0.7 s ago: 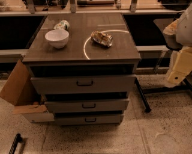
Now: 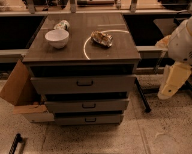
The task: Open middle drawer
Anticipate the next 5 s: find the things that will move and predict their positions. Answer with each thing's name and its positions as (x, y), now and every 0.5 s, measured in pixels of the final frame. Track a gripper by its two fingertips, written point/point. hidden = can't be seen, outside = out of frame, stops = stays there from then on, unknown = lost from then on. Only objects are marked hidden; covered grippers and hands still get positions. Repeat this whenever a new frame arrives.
robot gripper: (156, 45)/(162, 97) (137, 76)/(146, 124) (129, 89)/(138, 135) (123, 94)/(131, 136) (114, 102)/(120, 138) (113, 102)/(118, 137) (111, 102)/(116, 135) (109, 101)/(113, 132) (107, 100)/(110, 130) (107, 100)/(111, 129) (106, 98)/(111, 126)

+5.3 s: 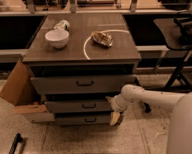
grey drawer with black handle: (87, 104) (87, 104) (87, 106) (87, 110) (87, 114) (87, 114) (87, 115) (87, 117) stops
robot gripper: (106, 97)/(111, 125) (104, 97)/(111, 123) (105, 102)/(110, 123) (107, 110)/(110, 123) (109, 118)/(109, 124) (109, 119)/(110, 124) (109, 119)/(110, 125) (110, 122)/(111, 128) (111, 124)/(111, 129) (111, 123)/(113, 131) (111, 116)/(117, 139)

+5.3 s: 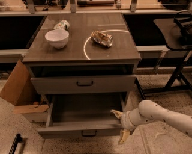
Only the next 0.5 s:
robot gripper: (111, 111)/(119, 143) (115, 105)/(127, 138)

